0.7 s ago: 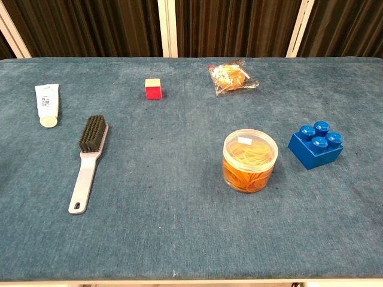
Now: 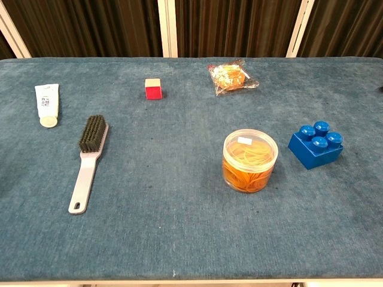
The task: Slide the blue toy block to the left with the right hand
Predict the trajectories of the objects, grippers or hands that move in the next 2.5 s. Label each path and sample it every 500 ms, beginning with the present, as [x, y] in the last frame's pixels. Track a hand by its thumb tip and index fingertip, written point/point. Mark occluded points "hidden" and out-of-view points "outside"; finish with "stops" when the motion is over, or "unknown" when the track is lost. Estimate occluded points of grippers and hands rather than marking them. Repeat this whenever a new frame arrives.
blue toy block: [315, 145] [315, 145] [297, 118] [227, 108] [223, 121] [224, 123]
right hand: outside [337, 156]/[305, 111] [316, 131]/[297, 96] [245, 118]/[229, 85] [256, 132]/[222, 88] outside

